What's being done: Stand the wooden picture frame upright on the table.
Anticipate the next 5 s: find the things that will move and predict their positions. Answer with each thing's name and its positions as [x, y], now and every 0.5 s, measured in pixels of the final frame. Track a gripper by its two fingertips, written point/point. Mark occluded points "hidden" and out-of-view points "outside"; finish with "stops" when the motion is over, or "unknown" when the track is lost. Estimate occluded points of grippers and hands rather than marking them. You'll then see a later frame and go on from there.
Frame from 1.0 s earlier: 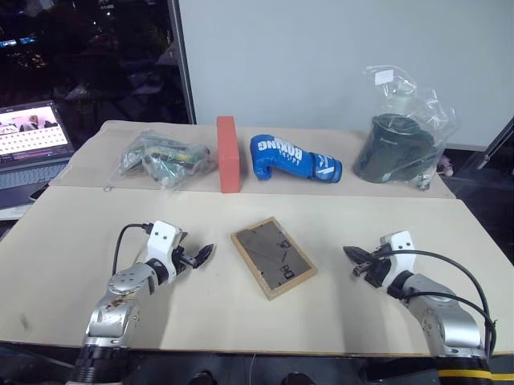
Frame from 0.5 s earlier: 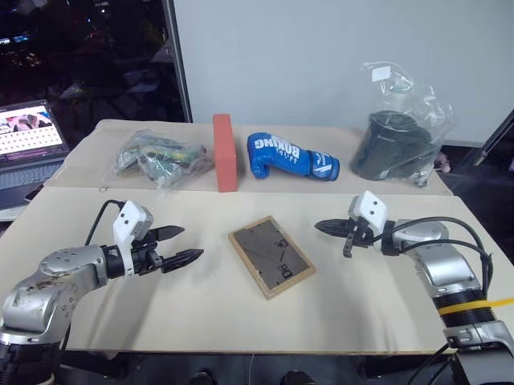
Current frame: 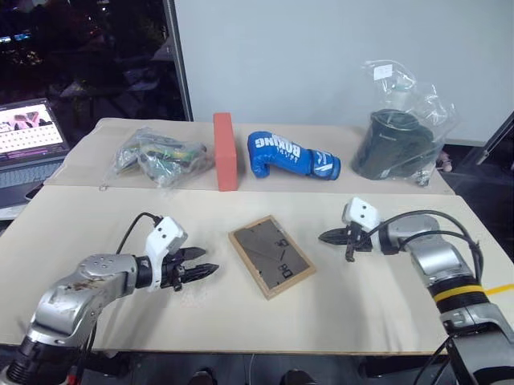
wooden picture frame: [272, 257] [271, 259] [258, 258] [257, 258] [264, 256] [260, 248] [256, 241] [251, 238] [243, 238] [259, 229] [269, 237]
left gripper: [206, 251]/[219, 266] [235, 262]/[238, 265] [225, 261]/[227, 262] [228, 274]/[233, 274] [256, 280]/[263, 279] [249, 271]/[255, 269] [242, 261]/[248, 258] [235, 258]/[241, 255] [227, 259]/[233, 256] [243, 249]/[247, 244] [252, 256]/[257, 251]
right gripper: [318, 237]/[320, 239] [303, 258]/[304, 261] [297, 265]/[298, 268] [302, 259]/[304, 262] [288, 258]/[289, 262] [281, 240]/[279, 251] [275, 222]/[268, 240] [270, 221]/[263, 243] [275, 229]/[269, 257] [315, 188]/[304, 220] [287, 205]/[291, 239]

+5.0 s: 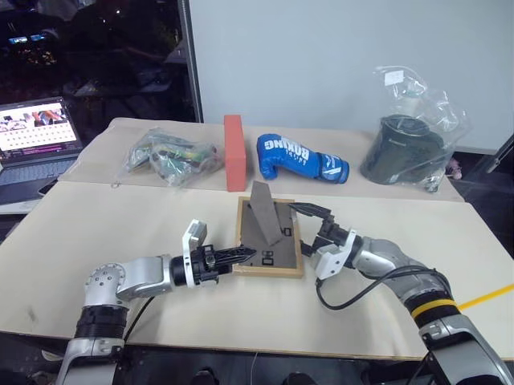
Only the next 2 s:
wooden picture frame: [269, 237] [265, 216] [277, 176] [290, 192] [283, 202]
left gripper: [252, 256]/[257, 251] [210, 228]/[222, 227] [171, 200]/[190, 208] [178, 222]/[199, 240] [187, 225]/[206, 245]
right gripper: [287, 205]/[291, 239] [288, 203]/[285, 225] [292, 188]/[284, 199] [296, 209]/[292, 211] [288, 221]/[284, 224]

